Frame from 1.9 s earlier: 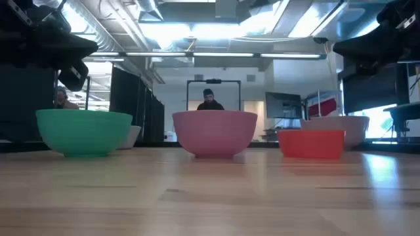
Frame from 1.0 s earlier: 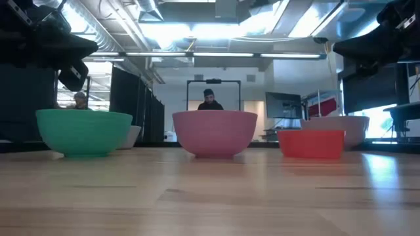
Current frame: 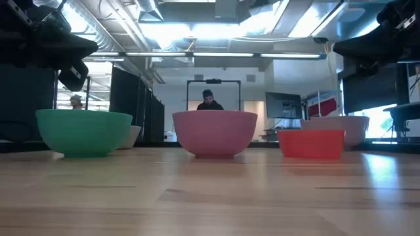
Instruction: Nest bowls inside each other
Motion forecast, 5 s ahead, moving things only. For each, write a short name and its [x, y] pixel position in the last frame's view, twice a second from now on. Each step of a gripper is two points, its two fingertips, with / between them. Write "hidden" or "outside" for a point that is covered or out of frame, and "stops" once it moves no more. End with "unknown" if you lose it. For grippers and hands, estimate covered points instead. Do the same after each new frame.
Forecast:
robot's left gripper: [97, 48]/[97, 48] [97, 48]/[97, 48] [97, 48]/[97, 48] [97, 46]/[97, 45] [98, 10]/[98, 10] [106, 16]/[106, 16] [106, 17]/[106, 17] outside [155, 10]/[155, 10] [145, 77]/[147, 77] [124, 107]/[131, 107]
robot's right gripper: [334, 49]/[334, 49] [334, 49]/[334, 49] [334, 49]/[334, 49] [335, 43]/[335, 43] [335, 30]/[335, 30] [338, 10]/[337, 12] outside outside outside outside outside

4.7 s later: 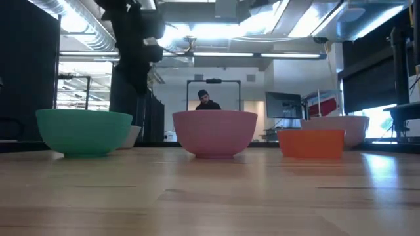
white mixing bowl: [115, 137] [115, 137] [115, 137] [115, 137] [115, 137] [117, 137] [125, 137] [135, 137] stops
robot's left gripper: [138, 93]/[141, 93] [123, 111]/[131, 112] [123, 119]/[131, 120] [114, 130]/[121, 132] [118, 131]/[121, 132] [121, 132]/[121, 132] [130, 132]/[130, 132] [133, 132]/[133, 132] stops
robot's right gripper: outside outside outside outside outside outside outside [284, 37]/[285, 40] [280, 69]/[282, 70] [295, 82]/[300, 82] [311, 103]/[318, 103]

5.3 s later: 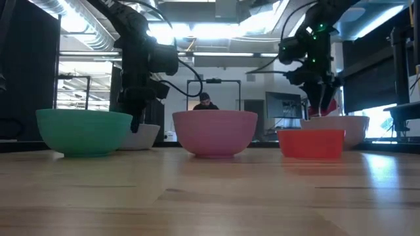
large pale pink mixing bowl: [337, 132] [339, 132] [341, 132] [339, 132] [316, 128] [296, 127] [287, 128] [284, 128] stops
shallow red bowl: [311, 144] [311, 144] [311, 144] [311, 144] [311, 144] [314, 144] [327, 145] [333, 145] stops
robot's right gripper: [316, 111]/[324, 111] [323, 119]/[329, 119] [326, 122]/[328, 122] [321, 122]/[321, 122] [309, 118]/[309, 118] [289, 113]/[289, 113] [287, 114]/[287, 114] [286, 111]/[285, 112] [286, 112]/[284, 114] [255, 71]/[255, 76] outside

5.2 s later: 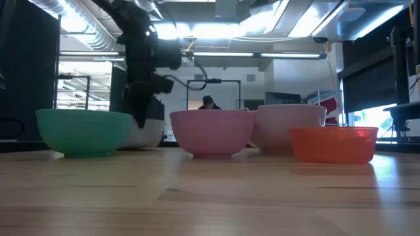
white mixing bowl: [139, 133] [161, 95] [194, 66] [227, 47] [254, 64] [277, 74] [277, 92] [276, 104] [278, 105] [279, 106] hidden
robot's left gripper: [140, 127]/[140, 127] [164, 84]/[164, 84] [177, 55]/[177, 55] [200, 46]/[200, 46] [230, 62]/[230, 62] [249, 75]/[249, 75] [252, 89]/[252, 89] [250, 98]/[250, 98] [253, 101]/[253, 101] [257, 99]/[255, 100] [259, 98]/[254, 100]
robot's right gripper: outside outside outside outside/[288, 1] outside/[287, 1] outside/[289, 2] stops

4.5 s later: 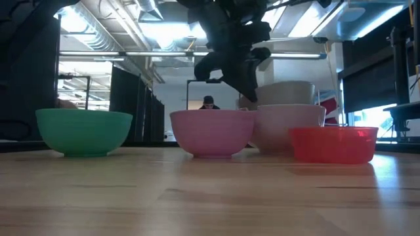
robot's left gripper: [257, 99]/[255, 100] [259, 98]/[254, 100] [245, 65]/[239, 65] [199, 54]/[194, 50] [150, 58]/[145, 54] [118, 94]/[111, 92] [116, 109]/[109, 109] [117, 112]/[111, 112] [114, 119]/[108, 120] stops
robot's right gripper: outside/[289, 3] outside/[289, 3] outside/[292, 7] outside/[281, 7] [262, 7]/[262, 17] [252, 20]/[251, 32] [243, 9]/[241, 25] outside/[237, 15] [235, 23]/[234, 42] [204, 40]/[208, 59] [184, 59]/[192, 76]

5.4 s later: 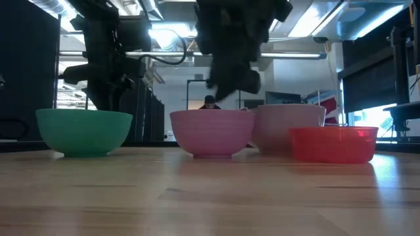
bright pink bowl: [212, 133] [212, 133] [217, 130] [217, 132] [216, 133] [217, 133] [211, 125] [211, 126] [211, 126] [199, 103] [207, 75]
robot's right gripper: [211, 91]/[217, 101] [220, 95]/[223, 103] [225, 115]/[224, 122] [215, 116]/[215, 121] [215, 119]/[215, 121] [214, 116]/[214, 116] [205, 105]/[205, 105] [206, 105]/[206, 105] [206, 106]/[206, 106] [195, 79]/[195, 79] [196, 49]/[196, 49]

